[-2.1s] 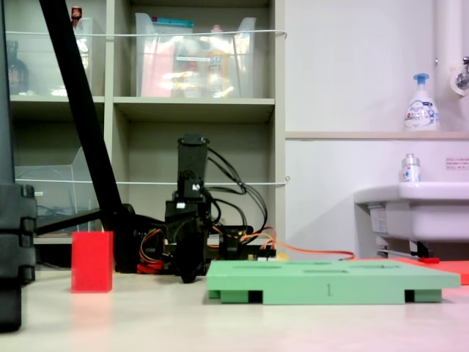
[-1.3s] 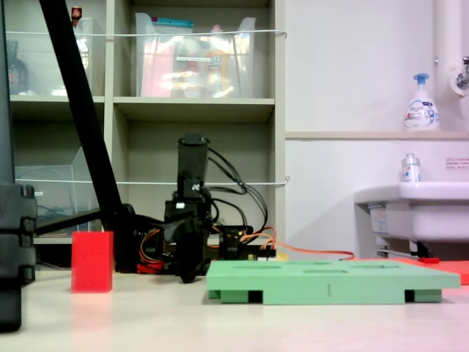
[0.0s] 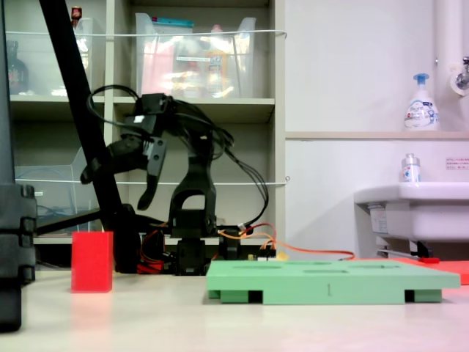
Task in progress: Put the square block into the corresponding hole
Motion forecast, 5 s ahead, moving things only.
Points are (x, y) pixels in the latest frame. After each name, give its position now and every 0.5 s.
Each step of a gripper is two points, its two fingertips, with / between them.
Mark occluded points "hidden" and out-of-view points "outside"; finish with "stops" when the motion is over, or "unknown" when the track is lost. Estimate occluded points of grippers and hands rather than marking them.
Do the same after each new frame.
black robot gripper: (84, 181)/(141, 208) (51, 181)/(119, 221) (54, 196)/(125, 235) (58, 206)/(131, 243) (64, 215)/(136, 251) (73, 213)/(145, 248) (81, 210)/(152, 246) (71, 225)/(142, 258) (58, 232)/(130, 267) (50, 238)/(121, 273) (46, 241)/(117, 276)

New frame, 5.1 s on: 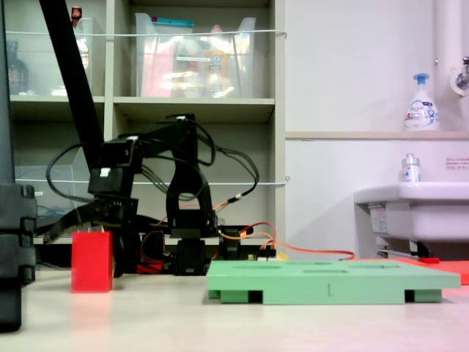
red square block: (92, 262) (92, 262) (89, 260) (81, 257) (74, 252) (97, 228) (154, 197) (198, 176) (245, 166) (274, 159) (287, 157)
black robot gripper: (45, 242)/(116, 277) (48, 248)/(115, 276) (60, 250)/(113, 264) (59, 247)/(106, 258) (54, 241)/(99, 254) (78, 218)/(122, 228) (136, 190)/(178, 195) (178, 171)/(222, 171) (222, 164)/(266, 161) (249, 158)/(295, 152) (261, 156)/(309, 150)

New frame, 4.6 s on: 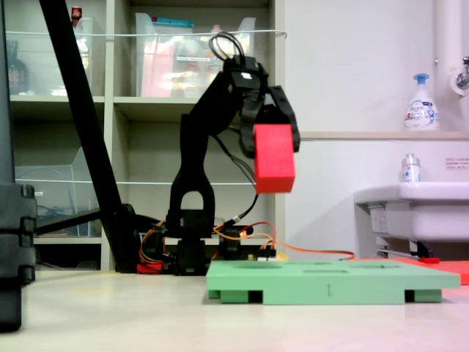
red square block: (275, 158) (290, 157) (295, 172) (301, 184) (306, 193) (306, 202) (309, 208) (311, 214) (314, 222) (319, 231) (323, 238)
black robot gripper: (249, 157)/(295, 151) (264, 156)/(312, 150) (268, 171)/(317, 165) (274, 183)/(323, 176) (281, 192)/(328, 185) (281, 201)/(329, 194) (283, 207)/(332, 200) (285, 213)/(334, 206) (287, 221)/(336, 214) (292, 232)/(341, 223) (297, 240)/(346, 230)

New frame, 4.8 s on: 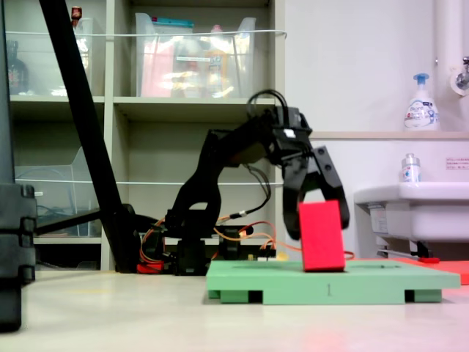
red square block: (322, 236) (325, 240) (327, 245) (327, 251) (326, 255) (324, 258) (322, 262) (324, 265) stops
black robot gripper: (295, 239)/(344, 228) (299, 242)/(348, 232) (301, 246)/(350, 237) (301, 252)/(350, 244) (292, 254)/(348, 247) (281, 255)/(345, 250) (270, 257)/(342, 253) (252, 175)/(322, 182) (228, 107)/(287, 119) (196, 59)/(230, 65) (170, 109)/(193, 114)

